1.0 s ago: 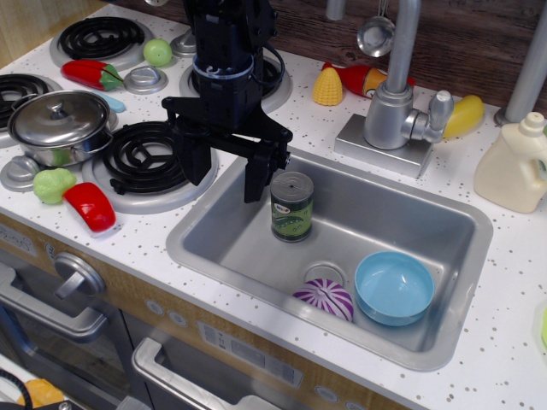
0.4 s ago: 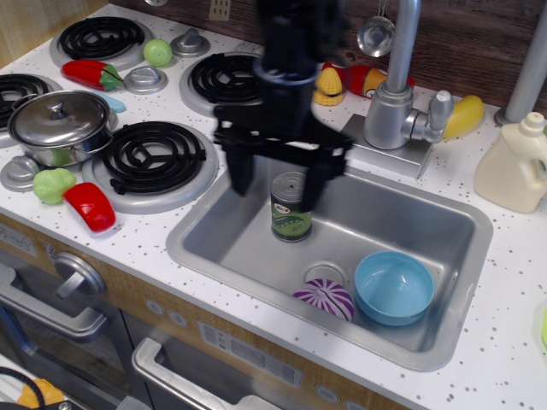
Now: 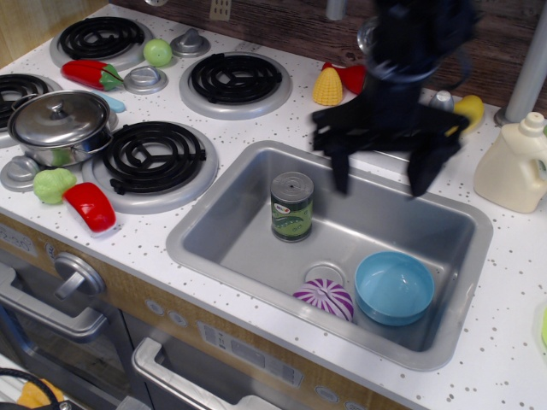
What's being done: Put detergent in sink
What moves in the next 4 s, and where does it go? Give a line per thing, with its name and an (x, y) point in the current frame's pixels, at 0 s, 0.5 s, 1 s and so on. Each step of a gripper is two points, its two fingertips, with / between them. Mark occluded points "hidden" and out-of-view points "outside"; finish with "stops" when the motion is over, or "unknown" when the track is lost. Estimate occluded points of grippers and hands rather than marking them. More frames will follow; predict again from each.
cream detergent bottle: (515, 167) (515, 167) (515, 167) (515, 167) (514, 167) (509, 170) (466, 164) (375, 174) (273, 205)
black robot gripper: (342, 193)/(417, 196) (446, 149)/(511, 145) (510, 126)/(545, 120) (515, 124)/(545, 123) (506, 139)/(545, 138) (495, 160)/(542, 154) (454, 152)/(501, 149) (361, 160)/(407, 163) (254, 190)/(297, 197)

